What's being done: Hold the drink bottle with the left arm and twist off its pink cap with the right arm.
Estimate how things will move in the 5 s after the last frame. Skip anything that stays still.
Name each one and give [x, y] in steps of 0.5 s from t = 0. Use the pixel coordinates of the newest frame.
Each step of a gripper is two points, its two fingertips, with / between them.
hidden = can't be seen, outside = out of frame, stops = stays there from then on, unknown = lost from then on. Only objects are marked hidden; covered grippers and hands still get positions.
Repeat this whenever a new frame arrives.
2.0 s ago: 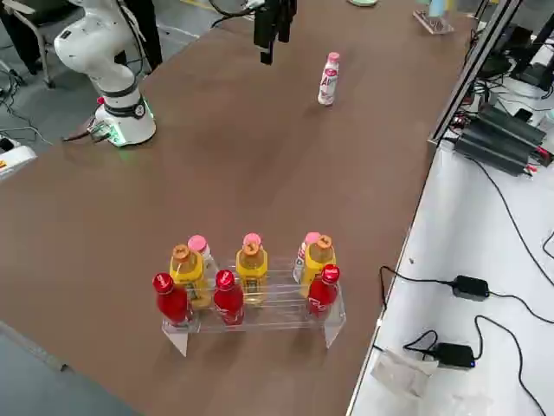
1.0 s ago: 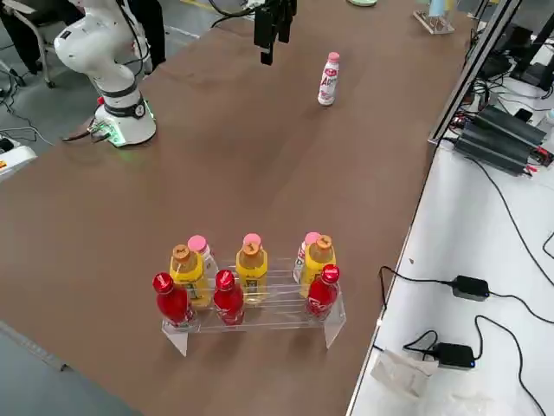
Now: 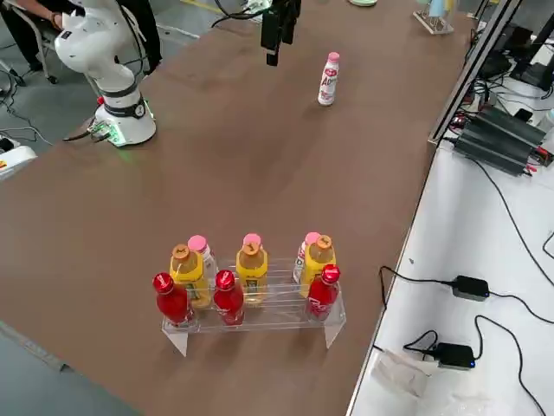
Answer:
left gripper: [272, 65]/[287, 42] [276, 67]/[291, 44] [289, 62]/[301, 39] [307, 51]/[318, 30] [325, 41]/[334, 20] [337, 48]/[343, 27] [339, 57]/[344, 35] [337, 59]/[343, 38] [335, 61]/[341, 41] stops
right gripper: outside [402, 9]/[424, 12] [394, 14]/[417, 19] [382, 23]/[404, 30] [369, 32]/[391, 41] [362, 36]/[384, 45] [355, 43]/[378, 52] [348, 56]/[369, 64] [341, 65]/[363, 73] [337, 69]/[358, 78] [332, 73]/[352, 81]

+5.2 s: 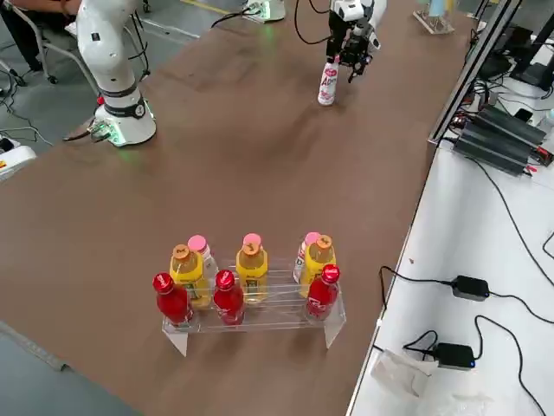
left gripper: [331, 62]/[338, 42] [331, 62]/[338, 42] [330, 62]/[338, 42] [329, 62]/[338, 42] [328, 62]/[338, 42] [328, 61]/[339, 43] [329, 60]/[341, 44] [331, 60]/[343, 45] [333, 59]/[342, 46] [336, 59]/[341, 48] [342, 59]/[336, 49]
right gripper: [330, 74]/[350, 82] [328, 75]/[348, 85] [326, 76]/[346, 87] [324, 77]/[344, 89] [322, 79]/[342, 90] [320, 81]/[340, 92] stops

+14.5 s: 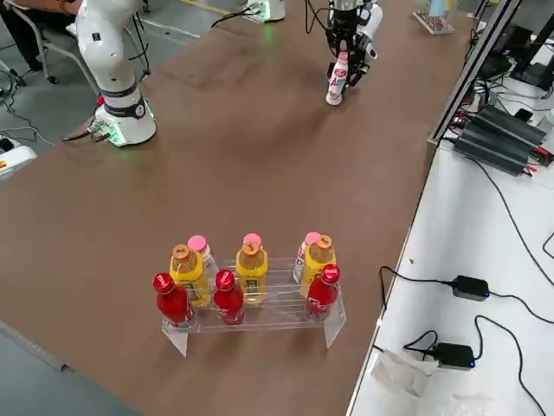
pink bottle cap: [343, 55] [340, 69] [338, 83] [336, 97] [369, 162] [384, 191] [388, 195] [392, 199] stops
left gripper: [350, 55]/[337, 54] [347, 70]/[334, 67] [345, 84]/[332, 81] [343, 98]/[330, 94] [335, 128]/[324, 121] [331, 133]/[320, 122] [330, 121]/[317, 106] [330, 110]/[314, 89] [300, 91]/[304, 68] [276, 82]/[290, 59] [255, 76]/[274, 53]
right gripper: [329, 84]/[345, 91] [329, 84]/[345, 91] [329, 84]/[345, 91] [329, 84]/[345, 91] [329, 84]/[345, 91] [329, 84]/[346, 91] [328, 83]/[348, 90] [328, 82]/[351, 90] [339, 72]/[356, 82] [349, 67]/[364, 77] [359, 64]/[372, 72]

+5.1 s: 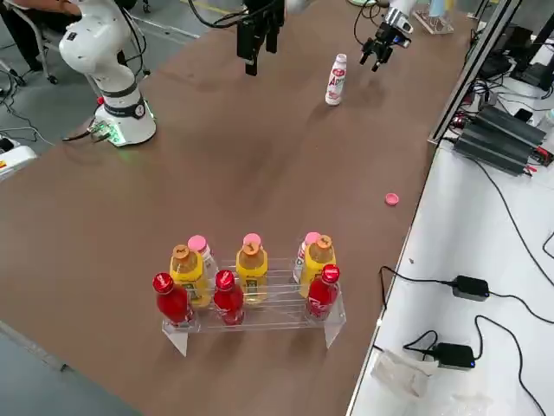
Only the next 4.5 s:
right gripper: [361, 63]/[374, 71] [371, 49]/[381, 59] [381, 35]/[388, 46] [390, 24]/[394, 36] outside outside outside outside outside outside

